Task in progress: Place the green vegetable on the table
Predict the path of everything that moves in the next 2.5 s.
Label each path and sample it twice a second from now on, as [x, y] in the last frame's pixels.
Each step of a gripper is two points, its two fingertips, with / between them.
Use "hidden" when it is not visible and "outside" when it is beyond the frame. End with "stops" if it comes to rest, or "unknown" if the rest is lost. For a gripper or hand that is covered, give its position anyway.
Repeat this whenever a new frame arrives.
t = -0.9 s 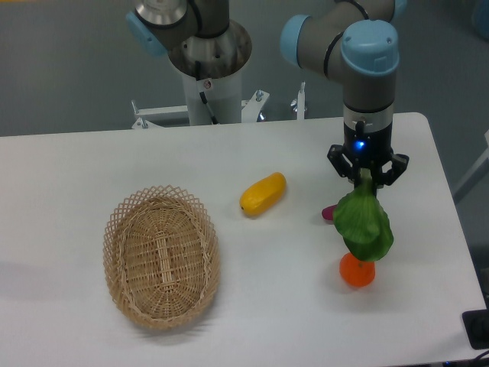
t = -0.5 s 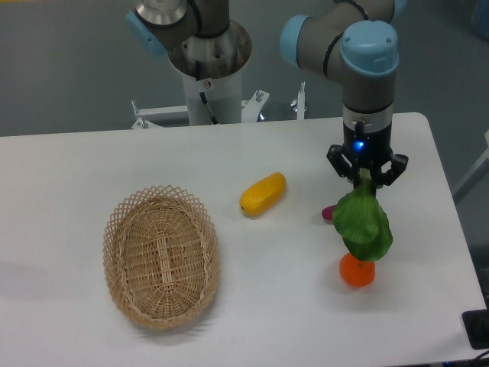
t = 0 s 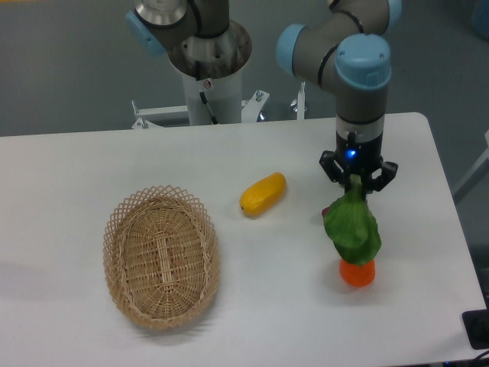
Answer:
green leafy bok choy: [353, 222] [328, 243] [310, 255] stops
black robot gripper: [347, 190]/[365, 193] [322, 213]/[339, 216] [305, 227]/[322, 230] [296, 229]/[326, 237] [335, 202]/[375, 211] [374, 174]/[424, 184]

